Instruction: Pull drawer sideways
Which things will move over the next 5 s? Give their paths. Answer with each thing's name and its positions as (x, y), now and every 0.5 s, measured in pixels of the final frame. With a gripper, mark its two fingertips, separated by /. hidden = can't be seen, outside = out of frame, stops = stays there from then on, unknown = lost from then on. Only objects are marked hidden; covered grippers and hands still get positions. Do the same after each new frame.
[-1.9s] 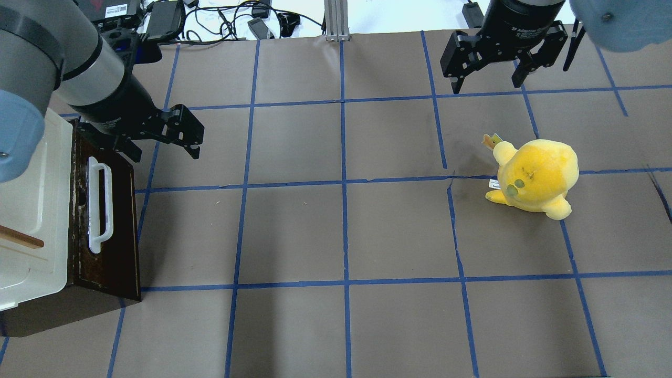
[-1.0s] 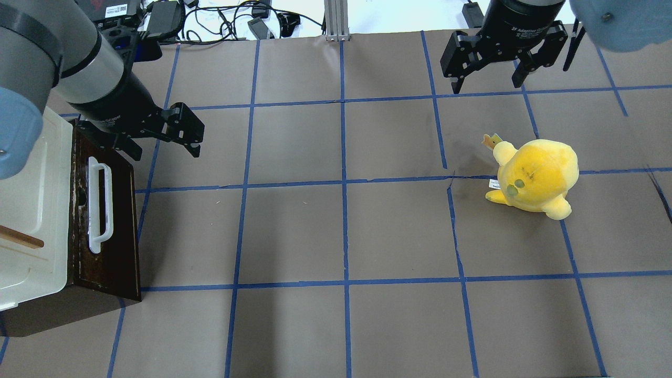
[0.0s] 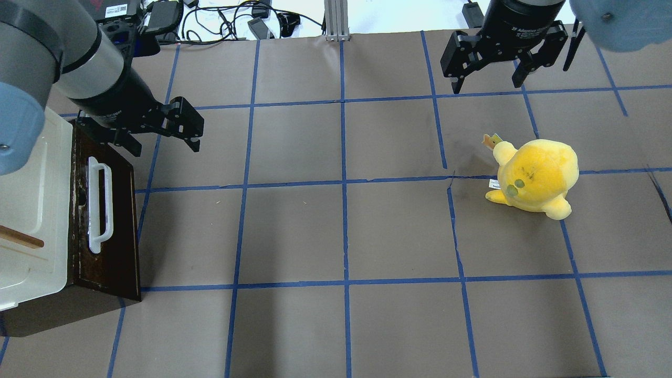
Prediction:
robot's left gripper: (144, 151)/(197, 146) (139, 150)/(191, 144) (127, 161)/(178, 159) (116, 168)/(164, 169) (112, 171)/(152, 173) (107, 176)/(144, 178) (101, 179)/(138, 180) (97, 184)/(132, 185) (101, 188)/(131, 188) (102, 189)/(127, 189) (103, 192)/(125, 192)

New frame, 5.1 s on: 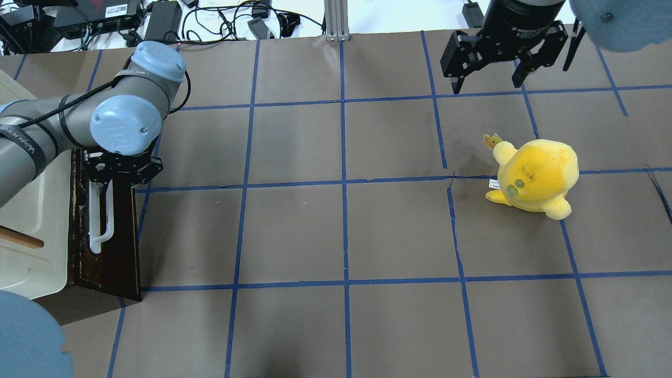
wooden drawer with white handle: (88, 207) (93, 207) (93, 207) (93, 207) (94, 207) (96, 207) (99, 207) (103, 207) (105, 207) (109, 206) (112, 206)
robot's left gripper: (103, 193)/(124, 193) (110, 195)/(118, 195) (111, 193)/(118, 193) (110, 192)/(118, 192) (111, 190)/(119, 190) (117, 192)/(125, 192) (123, 191)/(131, 190) (131, 189)/(139, 189) (136, 189)/(144, 189) (143, 188)/(151, 188) (150, 186)/(158, 186)

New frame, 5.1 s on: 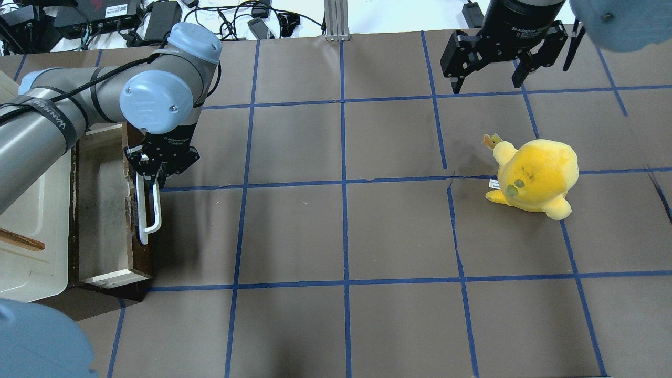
wooden drawer with white handle: (112, 206) (116, 205) (120, 204) (123, 202) (127, 202) stops
robot's left gripper: (151, 186)/(158, 186) (157, 184)/(164, 184) (169, 181)/(176, 180) (172, 178)/(179, 178) (178, 177)/(185, 176) (185, 175)/(192, 174) (186, 176)/(196, 174) (169, 156)/(209, 152) (163, 119)/(213, 112) (154, 102)/(209, 99) (144, 101)/(197, 101)

